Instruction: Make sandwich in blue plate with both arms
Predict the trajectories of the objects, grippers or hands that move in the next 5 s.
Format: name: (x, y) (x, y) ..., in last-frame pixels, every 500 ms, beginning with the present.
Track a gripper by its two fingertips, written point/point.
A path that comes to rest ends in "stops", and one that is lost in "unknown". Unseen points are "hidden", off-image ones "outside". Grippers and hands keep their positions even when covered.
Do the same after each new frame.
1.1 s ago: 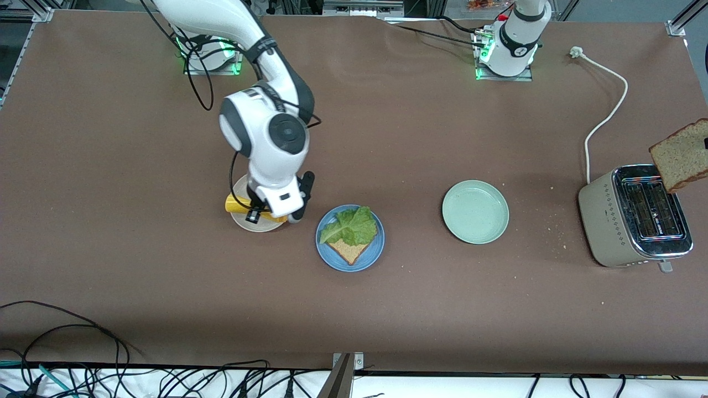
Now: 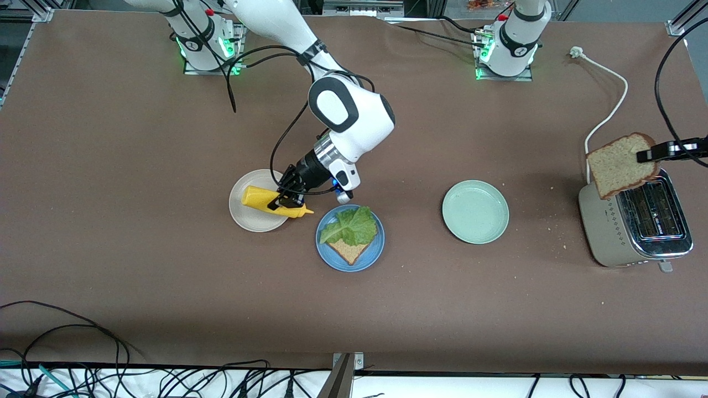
yellow mustard bottle: (272, 202) (243, 203) (229, 209) (219, 203) (209, 192) (200, 184) (202, 182) (206, 186) (201, 188) stops
slice of bread: (622, 166) (575, 174) (523, 184) (471, 198) (422, 216) (375, 235) (348, 241) (344, 240) (346, 241) stops
robot's left gripper: (639, 157)/(642, 157) (600, 165)/(602, 165) (535, 179)/(538, 179) (484, 191)/(486, 191) (426, 209)/(428, 209) (374, 232)/(376, 230) (352, 233)/(354, 231) (346, 231)/(348, 230) (350, 234)/(352, 233) stops
robot's right gripper: (270, 208)/(270, 204) (247, 210)/(248, 207) (223, 209)/(226, 205) (215, 201)/(217, 197) (207, 189)/(206, 184) (199, 184)/(198, 181) (208, 183)/(207, 181) (213, 187)/(212, 185) (208, 199)/(205, 187) (180, 217)/(177, 189) (145, 223)/(146, 193)

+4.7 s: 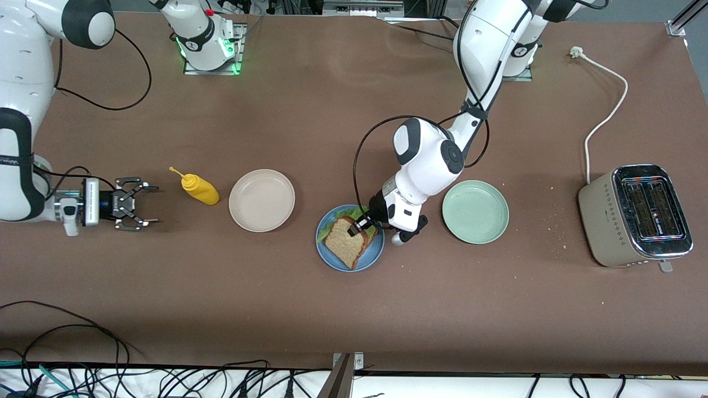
robot's left gripper: (348, 233)/(352, 231) (344, 236)/(359, 227) (344, 236)/(365, 224) (348, 225)/(372, 215) (355, 221)/(381, 212) (371, 211)/(400, 202) (432, 191)/(466, 181) (521, 172)/(561, 166) (559, 176)/(603, 173) (590, 184)/(633, 180) (595, 181)/(638, 178)
robot's right gripper: (160, 219)/(160, 189) (134, 227)/(136, 197) (115, 206)/(122, 179) (92, 182)/(116, 161) (80, 140)/(117, 132) (49, 105)/(94, 101) (23, 121)/(71, 119) (31, 129)/(79, 127) (39, 129)/(86, 126) (42, 129)/(88, 126) (45, 123)/(90, 121)

